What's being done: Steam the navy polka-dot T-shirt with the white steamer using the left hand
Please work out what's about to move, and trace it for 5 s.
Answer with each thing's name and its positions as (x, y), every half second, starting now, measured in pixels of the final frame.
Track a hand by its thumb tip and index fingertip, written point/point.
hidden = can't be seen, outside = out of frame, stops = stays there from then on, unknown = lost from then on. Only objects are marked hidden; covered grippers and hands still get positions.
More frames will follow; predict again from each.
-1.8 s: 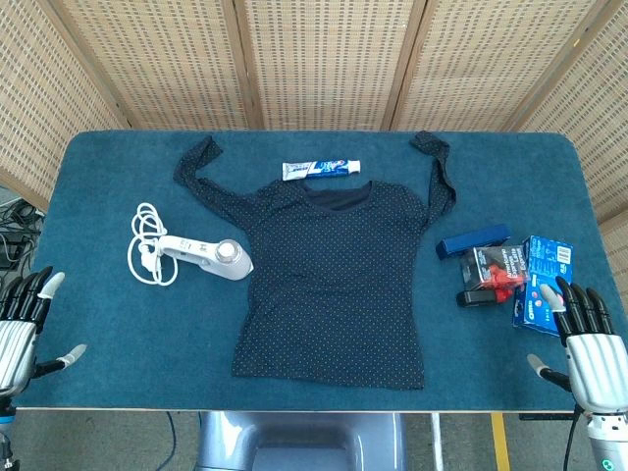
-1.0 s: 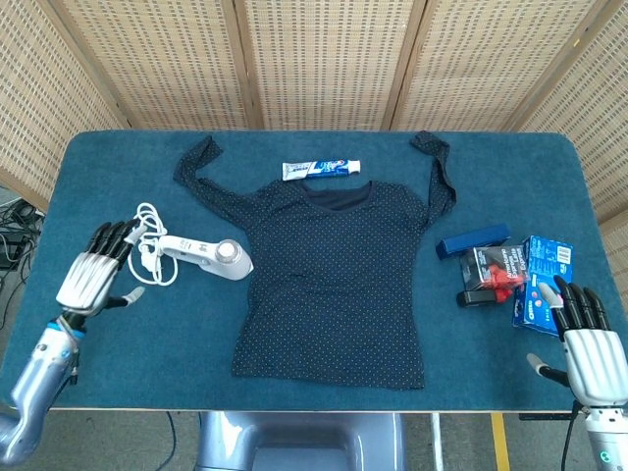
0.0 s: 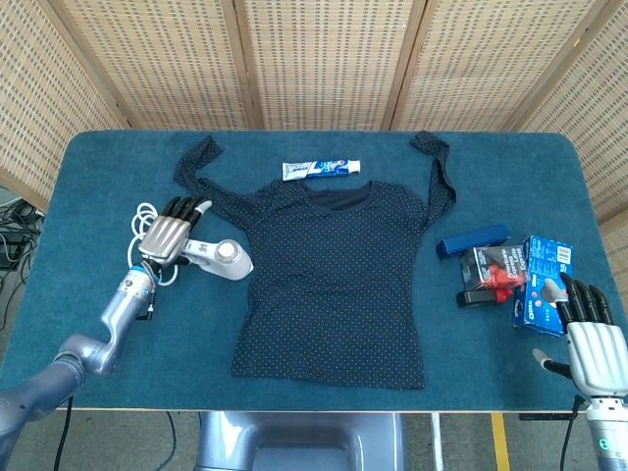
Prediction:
white handheld steamer: (201, 253) (204, 248) (202, 247) (199, 245) (224, 247) (267, 251) (292, 250) (291, 250) (298, 266) (304, 281) (312, 305)
left robot hand: (196, 258)/(211, 202) (204, 253)/(219, 195) (201, 252)/(208, 218) (195, 252)/(201, 225) (217, 255)/(230, 230) (259, 256)/(276, 234) (284, 253)/(300, 232) (285, 256)/(298, 232) (291, 271)/(307, 249) (296, 286)/(316, 265) (305, 310)/(327, 293)

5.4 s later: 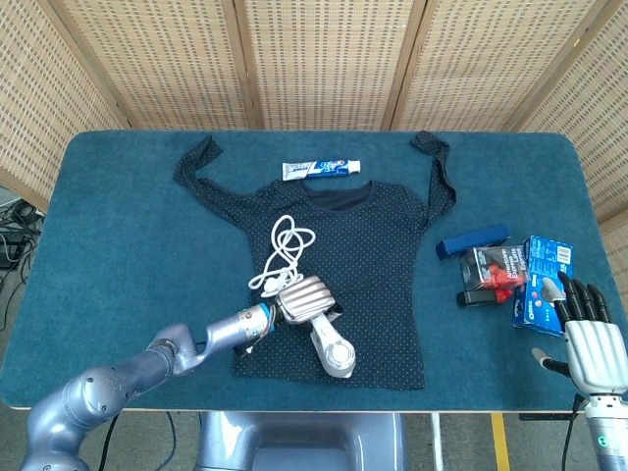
white handheld steamer: (319, 324) (321, 328) (309, 303) (292, 281) (279, 271) (284, 277) (301, 295) (318, 317) (322, 323) (308, 304) (290, 283)
left robot hand: (312, 329)/(337, 315) (313, 333)/(339, 318) (300, 308)/(322, 293) (281, 286)/(301, 268) (268, 275)/(285, 254) (273, 282)/(291, 262) (291, 301)/(312, 283) (309, 322)/(333, 307) (313, 327)/(338, 312) (298, 308)/(320, 293) (280, 288)/(299, 269)

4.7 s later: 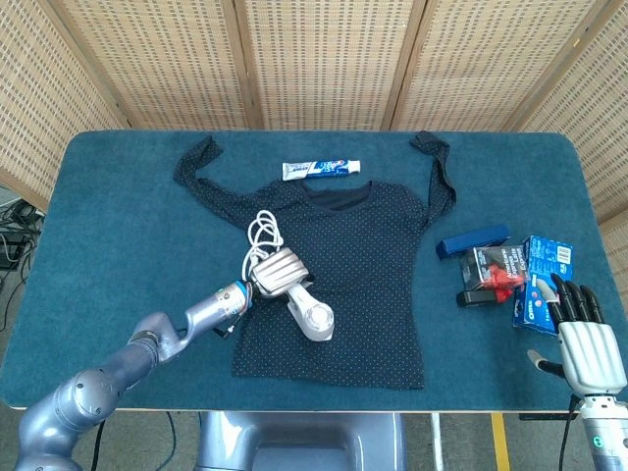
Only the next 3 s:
white handheld steamer: (299, 294) (284, 276) (230, 226) (176, 210) (181, 221) (188, 230) (192, 234)
left robot hand: (289, 299)/(310, 283) (273, 280)/(292, 261) (217, 233)/(230, 207) (166, 219)/(172, 191) (176, 229)/(179, 201) (185, 239)/(197, 205) (187, 245)/(202, 186)
right robot hand: (528, 351)/(537, 280) (528, 351)/(537, 280) (524, 354)/(531, 282) (519, 356)/(524, 285) stops

